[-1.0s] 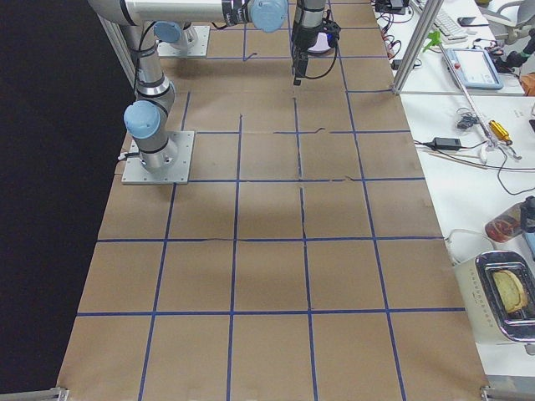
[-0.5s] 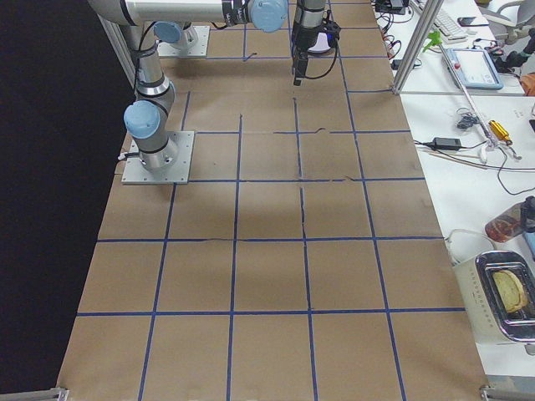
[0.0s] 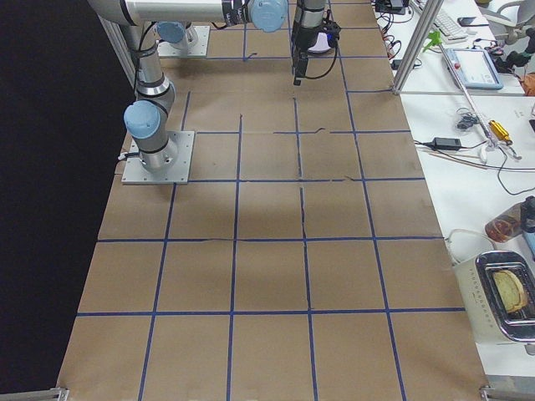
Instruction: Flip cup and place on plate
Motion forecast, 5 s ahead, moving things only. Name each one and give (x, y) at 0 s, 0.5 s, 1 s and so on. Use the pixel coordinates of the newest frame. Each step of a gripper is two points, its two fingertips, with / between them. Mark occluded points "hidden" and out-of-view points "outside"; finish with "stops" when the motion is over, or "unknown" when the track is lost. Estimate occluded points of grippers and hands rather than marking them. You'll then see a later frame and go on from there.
robot's left gripper: outside outside outside outside outside outside (245, 6)/outside (247, 6)/outside (248, 5)/outside outside outside

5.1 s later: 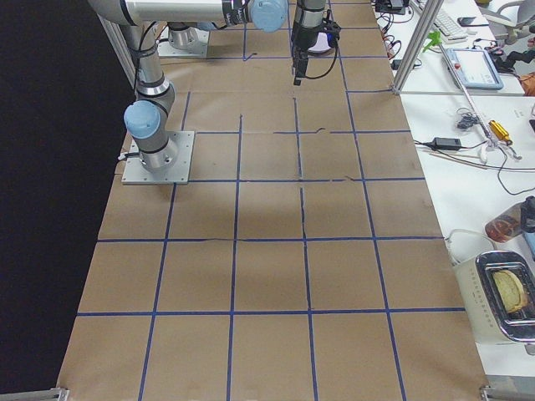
robot's left gripper: outside outside outside outside (315, 13)/(315, 14) (307, 26)/(307, 26) (306, 28)/(305, 29) (308, 24)/(308, 30) (304, 4)/(303, 16) outside outside

